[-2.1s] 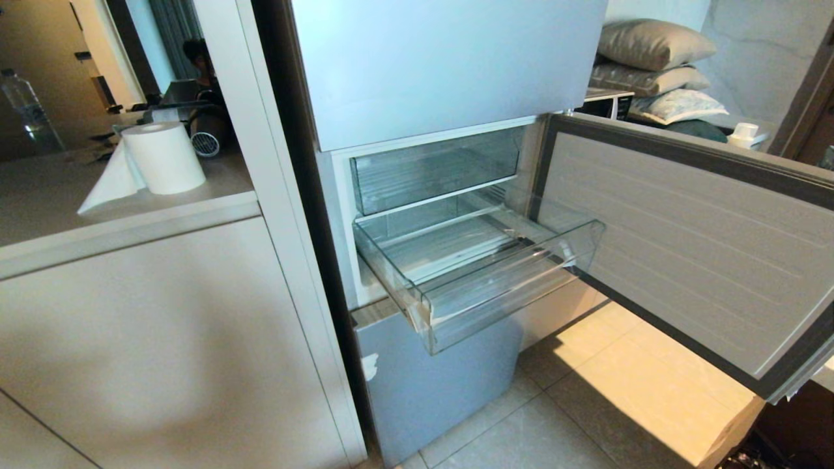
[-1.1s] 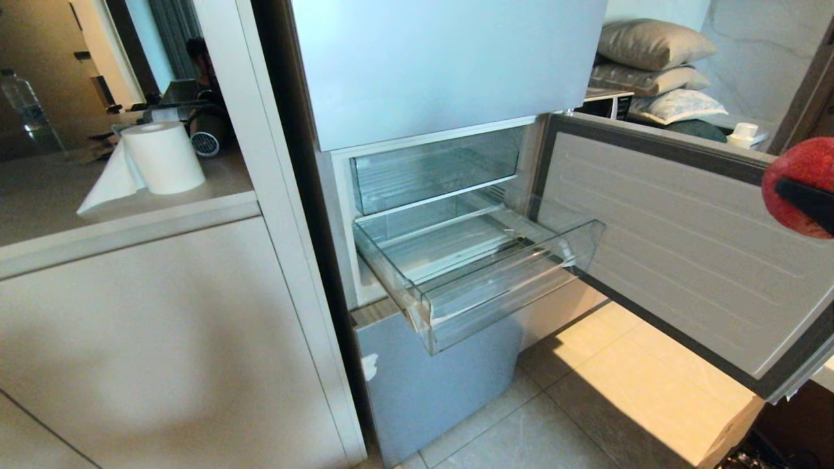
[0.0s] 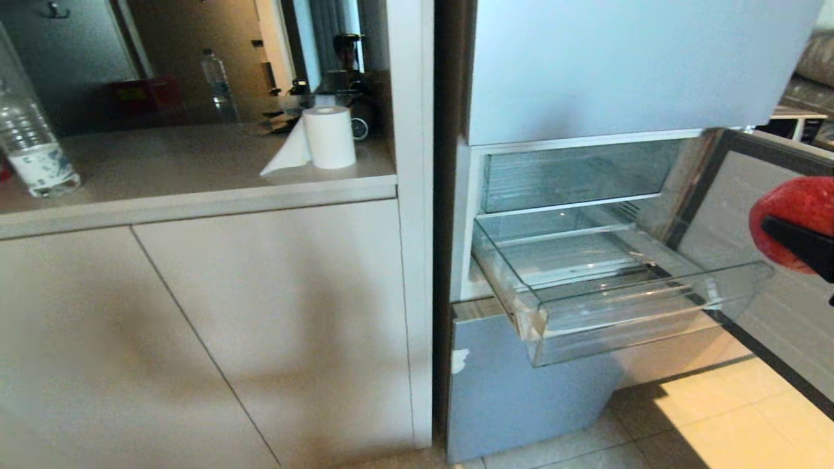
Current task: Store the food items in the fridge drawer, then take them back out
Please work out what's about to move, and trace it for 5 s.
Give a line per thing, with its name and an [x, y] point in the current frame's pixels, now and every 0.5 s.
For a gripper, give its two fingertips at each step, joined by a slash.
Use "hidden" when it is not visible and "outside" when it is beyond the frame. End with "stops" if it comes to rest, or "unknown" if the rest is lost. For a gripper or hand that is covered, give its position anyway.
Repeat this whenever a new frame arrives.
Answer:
red apple: [800, 224] [730, 231] [665, 239] [625, 255] [605, 270] [607, 276] [608, 282] [594, 280] [568, 279] [505, 272] [414, 270]
clear plastic fridge drawer: [603, 279] [637, 284] [657, 288] [657, 288] [657, 288] [657, 288] [657, 288] [657, 288] [647, 286] [585, 275] [480, 264]
silver fridge door: [777, 258] [791, 261] [800, 263] [800, 263] [800, 263] [800, 263] [800, 263] [800, 263] [795, 262] [765, 256] [687, 241]
right gripper: [761, 223]/[811, 212] [694, 228]/[744, 219] [635, 235]/[678, 228] [600, 250]/[637, 244] [597, 264]/[633, 259] [652, 265]/[689, 261] [707, 267]/[746, 264] outside outside outside outside

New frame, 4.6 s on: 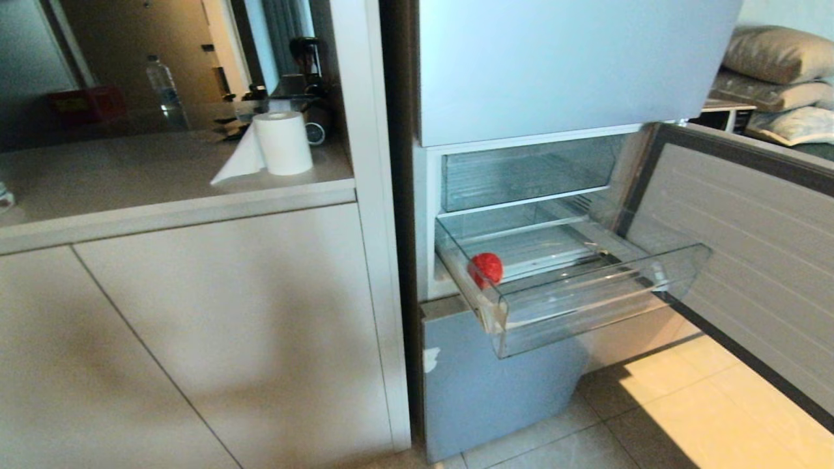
red apple: [485, 270] [397, 270] stops
clear plastic fridge drawer: [560, 271] [460, 262] stops
silver fridge door: [753, 254] [670, 238] stops

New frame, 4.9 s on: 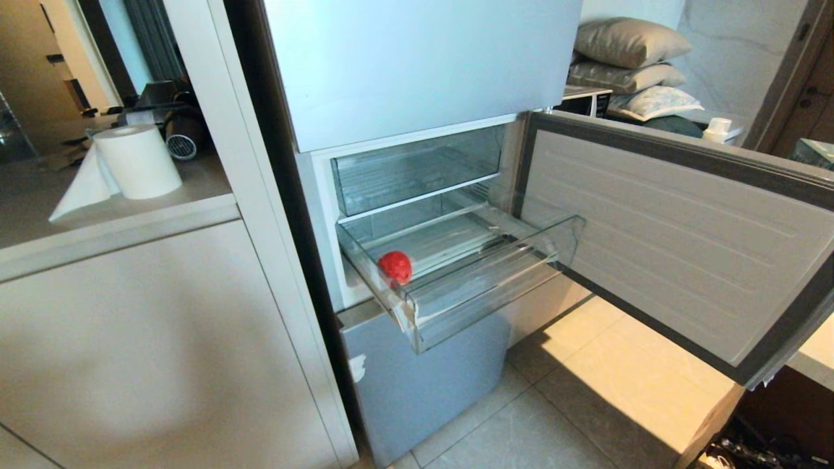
red apple: [395, 268] [395, 268] [395, 268] [395, 268] [395, 268] [395, 268] [395, 268] [432, 267] [503, 271] [526, 273] [526, 274]
small orange pumpkin: hidden hidden hidden hidden hidden [816, 465] hidden hidden hidden [824, 461] [739, 311]
clear plastic fridge drawer: [457, 261] [457, 261] [457, 261] [457, 261] [457, 261] [457, 261] [457, 261] [499, 264] [582, 275] [609, 280] [610, 280]
silver fridge door: [669, 237] [669, 237] [669, 237] [669, 237] [669, 237] [669, 237] [669, 237] [708, 246] [760, 256] [776, 258] [777, 258]

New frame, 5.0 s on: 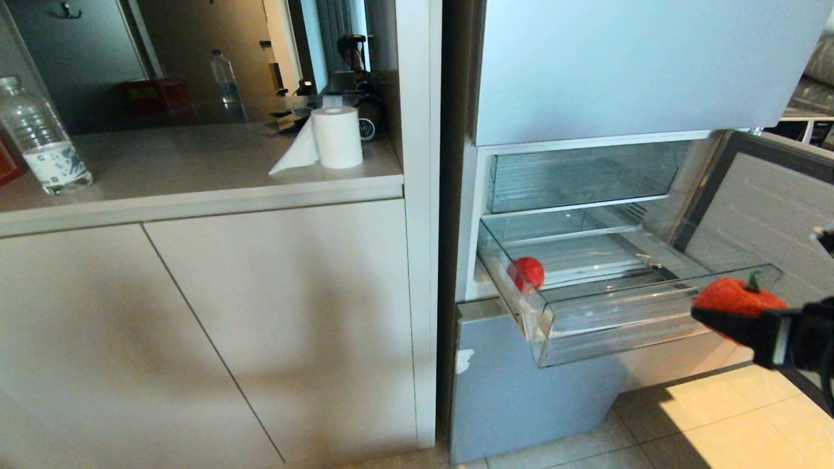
red apple: [526, 274] [526, 274] [526, 274] [526, 274] [526, 274] [526, 274] [526, 274] [515, 258] [501, 240] [495, 233] [491, 228]
small orange pumpkin: [739, 311] [628, 247] [592, 249] [579, 278] [582, 285] [582, 285] [582, 285] [564, 268] [548, 250] [544, 245] [533, 234]
clear plastic fridge drawer: [610, 280] [610, 280] [610, 280] [610, 280] [610, 280] [610, 280] [610, 280] [600, 267] [587, 252] [583, 248] [575, 238]
right gripper: [691, 313]/[755, 301] [599, 248]/[637, 240] [568, 250]/[603, 242] [562, 251]/[606, 242] [568, 237]/[609, 229] [647, 294]/[676, 288] [644, 339]/[659, 334] [586, 314]/[596, 311] [558, 295]/[566, 292] [542, 280]/[550, 277] [526, 266]/[534, 263]

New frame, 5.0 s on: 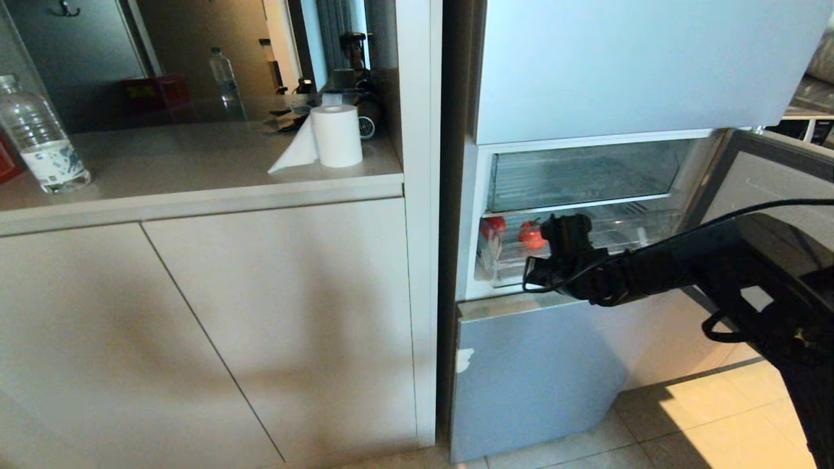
red apple: [491, 228] [485, 227] [485, 227] [485, 227] [485, 227] [482, 227] [404, 228] [313, 231] stops
small orange pumpkin: [533, 234] [527, 230] [526, 229] [526, 229] [526, 229] [523, 229] [447, 230] [356, 231] stops
clear plastic fridge drawer: [575, 238] [571, 235] [571, 234] [571, 234] [571, 234] [567, 234] [482, 233] [382, 232] [375, 233] stops
silver fridge door: [777, 258] [777, 258] [777, 258] [777, 258] [777, 258] [774, 258] [710, 244] [636, 228] stops
right gripper: [526, 266]/[534, 263] [509, 251]/[517, 249] [601, 282]/[609, 279] [701, 316]/[710, 314] outside outside outside outside outside outside outside

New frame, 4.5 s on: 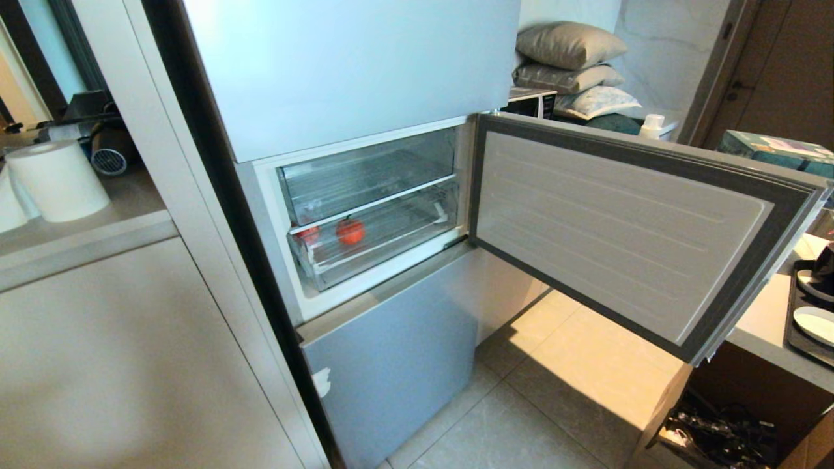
silver fridge door: [631, 227] [631, 227] [631, 227] [630, 227] [617, 240] [572, 252] [525, 262] [465, 261] [409, 243] [387, 227] [379, 221]
right gripper: outside outside outside [792, 251]/[800, 247] [786, 264]/[794, 260] [790, 245]/[798, 240] [728, 227]/[736, 222] [520, 212]/[527, 207] [404, 202]/[412, 198] [359, 208]/[367, 204] [379, 240]/[387, 236]

